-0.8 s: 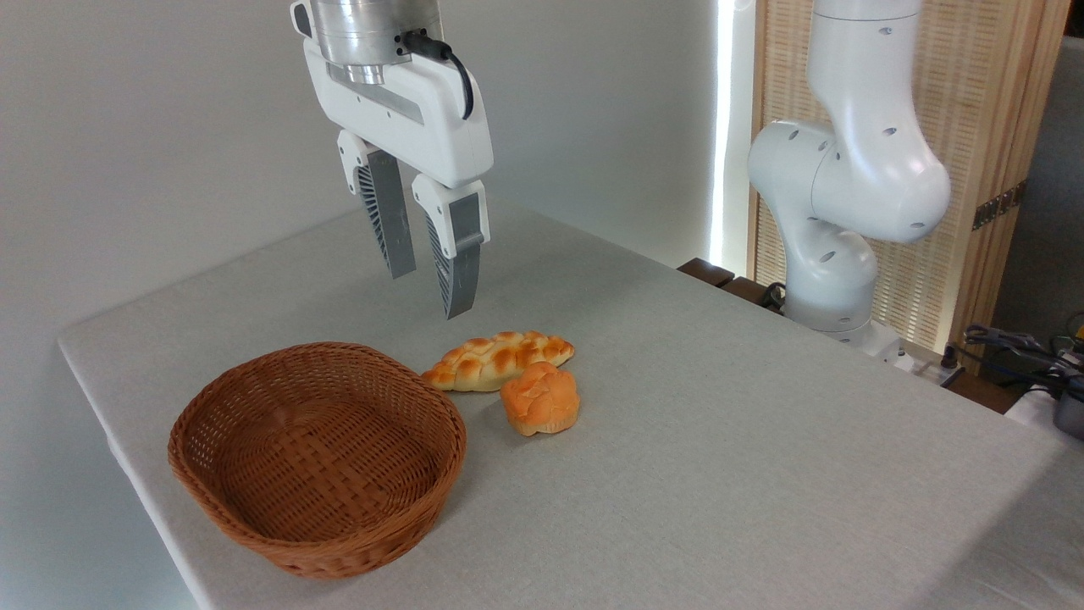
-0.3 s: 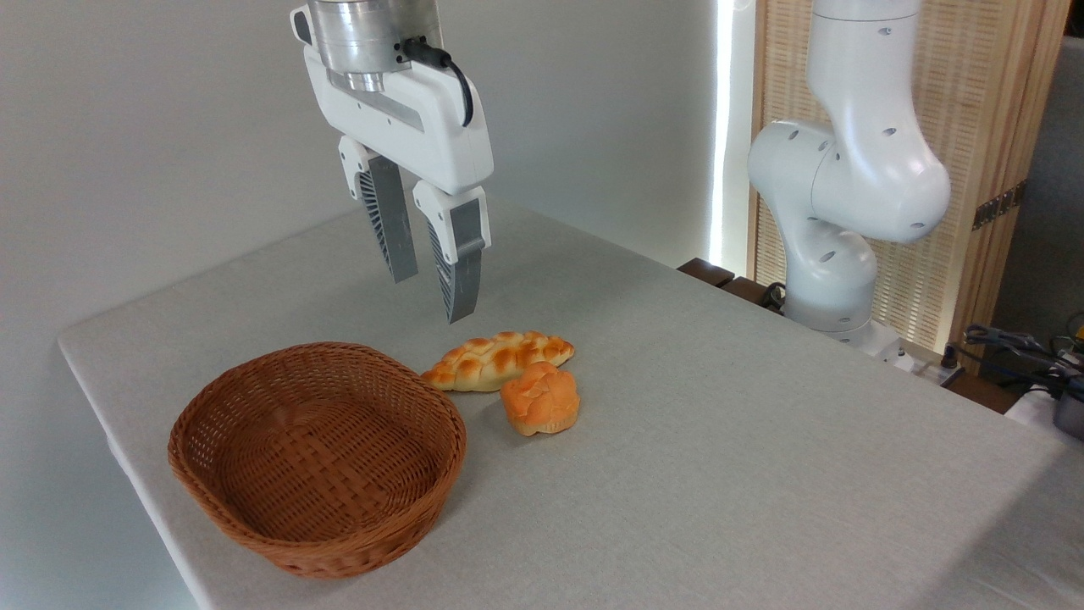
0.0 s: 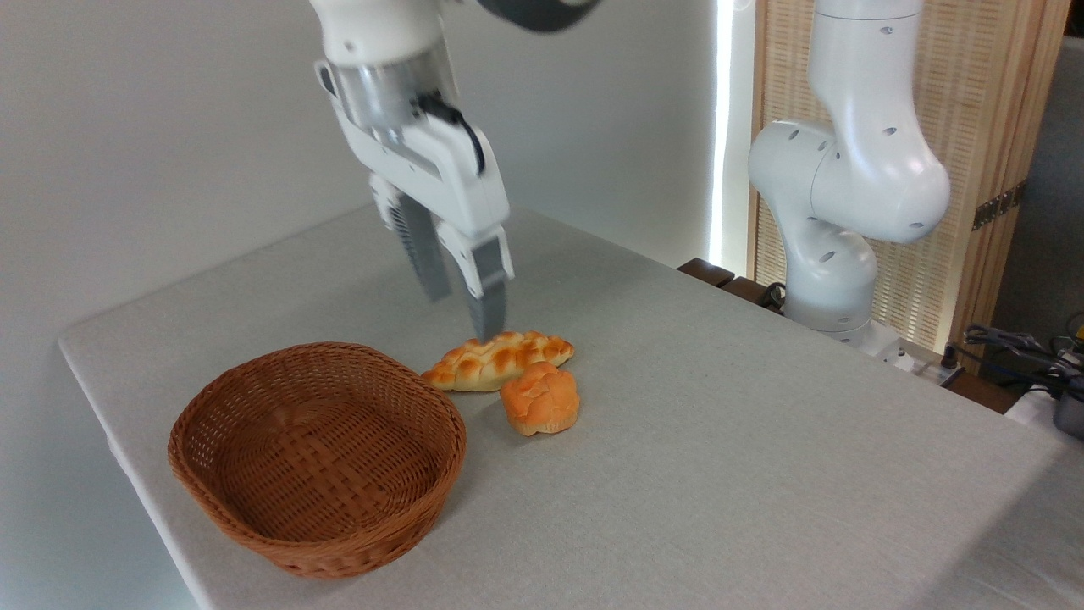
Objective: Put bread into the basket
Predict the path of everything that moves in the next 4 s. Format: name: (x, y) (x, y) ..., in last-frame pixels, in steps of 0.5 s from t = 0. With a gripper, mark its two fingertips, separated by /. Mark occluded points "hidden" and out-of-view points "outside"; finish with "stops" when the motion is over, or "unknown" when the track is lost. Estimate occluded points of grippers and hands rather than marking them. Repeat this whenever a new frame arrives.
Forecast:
round orange bread roll: (540, 400) (540, 400) (540, 400) (538, 398) (525, 373) (373, 391) (342, 456) (327, 471) (327, 471)
robot gripper: (439, 298)/(491, 339) (492, 340)/(538, 381) (529, 370)/(565, 408) (536, 377)/(559, 403) (525, 352)/(540, 368) (383, 366)/(393, 383) (349, 434)/(357, 452) (342, 415)/(362, 464) (381, 295)/(425, 339)

